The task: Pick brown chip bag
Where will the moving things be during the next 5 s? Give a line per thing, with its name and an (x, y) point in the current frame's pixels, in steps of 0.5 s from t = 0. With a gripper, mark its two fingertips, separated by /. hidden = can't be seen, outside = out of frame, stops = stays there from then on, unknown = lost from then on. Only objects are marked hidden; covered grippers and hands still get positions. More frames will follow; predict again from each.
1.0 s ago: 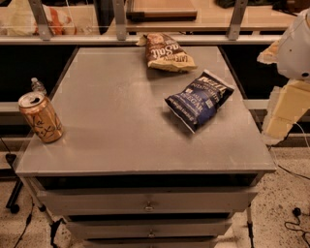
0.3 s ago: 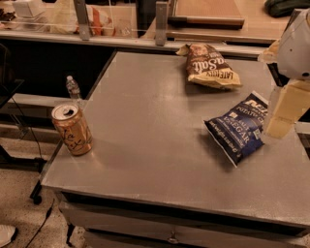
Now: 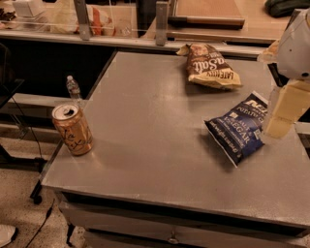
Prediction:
robot gripper: (270, 141)/(266, 127) (241, 115)/(241, 104) (218, 94)/(221, 86) (208, 87)/(213, 79) (200, 82)/(206, 75) (193, 75)/(201, 69) (191, 72)/(200, 65) (189, 72)/(201, 66) (189, 77)/(205, 70) (189, 81)/(209, 72) (193, 85)/(215, 75)

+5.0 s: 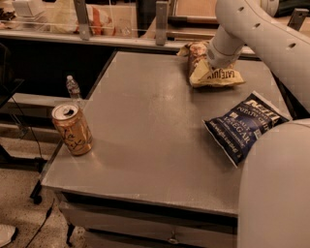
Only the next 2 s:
brown chip bag: (211, 66) (210, 65) (209, 65) (208, 62) (204, 53)
robot gripper: (193, 85)/(215, 75) (195, 84)/(211, 76) (197, 82)/(207, 77) (197, 79)/(207, 73) (198, 67)/(207, 62)

